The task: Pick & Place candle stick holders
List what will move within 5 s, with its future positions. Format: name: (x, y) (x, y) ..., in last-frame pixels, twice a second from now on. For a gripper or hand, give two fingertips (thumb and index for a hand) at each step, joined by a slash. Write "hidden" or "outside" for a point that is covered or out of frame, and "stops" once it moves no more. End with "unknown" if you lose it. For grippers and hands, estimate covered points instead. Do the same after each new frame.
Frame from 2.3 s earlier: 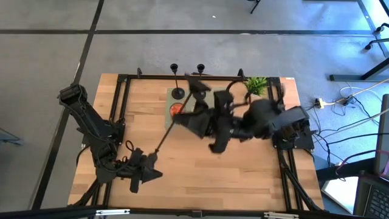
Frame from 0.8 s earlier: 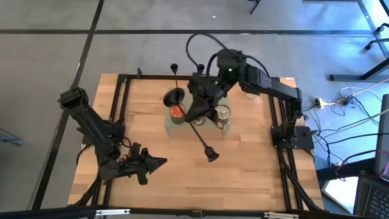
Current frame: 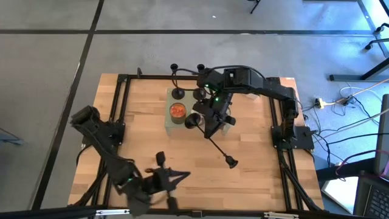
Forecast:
black candlestick holder: (211, 141) (216, 150) (215, 150) (212, 150) (211, 150) (210, 150) (207, 154) (201, 164) (186, 169) (173, 167) (167, 143)
robot's left gripper: (189, 174)/(189, 175) (202, 153)/(202, 153) (208, 145)/(210, 151) (214, 150)/(215, 157) (215, 149)/(215, 156) (216, 150)/(216, 153) (214, 152)/(215, 153) (215, 170)/(215, 170) (193, 169)/(194, 170) (174, 164)/(175, 164) (173, 141)/(174, 142)
robot's right gripper: (206, 139)/(207, 139) (210, 147)/(211, 147) (209, 148)/(210, 148) (206, 148)/(206, 149) (204, 147)/(204, 147) (203, 147)/(204, 147) (199, 146)/(200, 146) (178, 132)/(178, 132) (173, 106)/(171, 105) (214, 116)/(212, 114) (210, 157)/(209, 155)

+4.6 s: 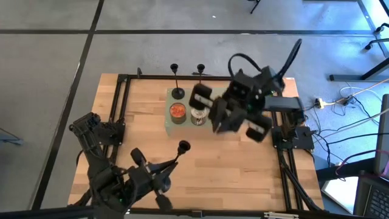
black candlestick holder: (171, 166) (166, 138) (178, 120) (180, 103) (166, 93) (164, 100) (169, 110) (173, 113) stops
robot's left gripper: (176, 161)/(176, 161) (171, 136)/(172, 136) (191, 121)/(191, 122) (185, 101)/(185, 102) (164, 86)/(163, 87) (166, 94)/(165, 94) (175, 109)/(175, 110) (176, 110)/(176, 111) (177, 113)/(177, 113) (177, 113)/(177, 114) (180, 122)/(177, 125)
robot's right gripper: (216, 126)/(214, 125) (219, 160)/(218, 159) (227, 170)/(227, 168) (215, 136)/(215, 135) (186, 129)/(186, 127) (176, 120)/(177, 110) (174, 112)/(177, 95) (170, 114)/(171, 100) (167, 112)/(169, 100) (167, 107)/(167, 106) (168, 105)/(168, 104)

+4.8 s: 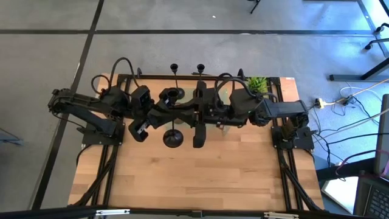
black candlestick holder: (173, 118) (176, 111) (189, 97) (233, 78) (218, 100) (211, 112) (205, 123) (196, 139) (185, 159) (179, 172) (179, 177)
robot's left gripper: (177, 118)/(176, 119) (182, 123)/(177, 130) (165, 100)/(166, 110) (162, 107)/(164, 117) (162, 107)/(163, 117) (161, 107)/(163, 116) (161, 105)/(163, 114) (161, 105)/(163, 114) (161, 109)/(164, 118) stops
robot's right gripper: (168, 107)/(168, 105) (168, 104)/(168, 103) (183, 88)/(184, 87) (234, 66)/(234, 66) (214, 90)/(214, 89) (208, 96)/(208, 95) (205, 107)/(205, 106) (183, 146)/(183, 145) (177, 160)/(177, 159) (169, 176)/(168, 175) (166, 183)/(165, 182)

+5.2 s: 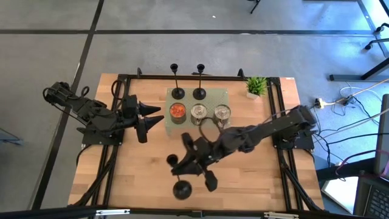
black candlestick holder: (179, 177) (202, 157) (218, 138) (230, 110) (232, 87) (228, 73) (224, 67) (223, 75) (221, 79) stops
robot's left gripper: (161, 109)/(164, 117) (161, 103)/(165, 110) (161, 88)/(166, 93) (158, 69)/(164, 72) (157, 62)/(164, 64) (155, 56)/(162, 58) stops
robot's right gripper: (171, 176)/(170, 175) (194, 156)/(194, 155) (212, 134)/(212, 134) (228, 104)/(228, 103) (232, 80)/(232, 80) (224, 62)/(224, 61) (221, 60)/(221, 59) (221, 69)/(221, 68) (219, 73)/(220, 72) stops

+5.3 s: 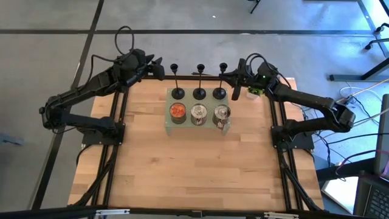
passerby's hand: outside outside outside outside outside outside outside (43, 129)/(44, 136) (71, 75)/(69, 82) outside outside
robot's left gripper: (154, 55)/(162, 58) (154, 56)/(162, 58) (154, 56)/(162, 58) (154, 56)/(162, 59) (154, 56)/(162, 59) (155, 57)/(162, 60) (156, 58)/(163, 61) (158, 59)/(163, 61) (157, 58)/(163, 61) (158, 60)/(163, 62) (165, 70)/(169, 73)
robot's right gripper: (219, 75)/(219, 75) (216, 76)/(216, 75) (216, 77)/(217, 76) (216, 78)/(217, 77) (216, 81)/(217, 76) (215, 83)/(217, 76) (218, 84)/(220, 77) (218, 84)/(221, 77) (223, 86)/(226, 79) (230, 92)/(232, 85) (236, 105)/(236, 99)

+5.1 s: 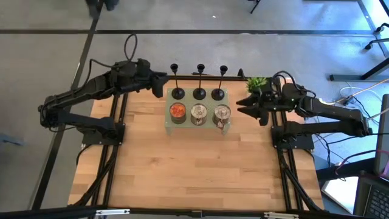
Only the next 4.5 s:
robot's left gripper: (167, 73)/(170, 76) (173, 99)/(174, 103) (164, 140)/(162, 144) (155, 158)/(155, 160) (161, 149)/(161, 149) (164, 142)/(164, 142) stops
robot's right gripper: (237, 109)/(236, 102) (244, 123)/(239, 117) (252, 148)/(243, 141) (242, 170)/(241, 170) (234, 165)/(234, 165) (241, 163)/(241, 163) (244, 149)/(244, 149) (242, 143)/(242, 143) (237, 138)/(237, 138) (237, 137)/(237, 137)

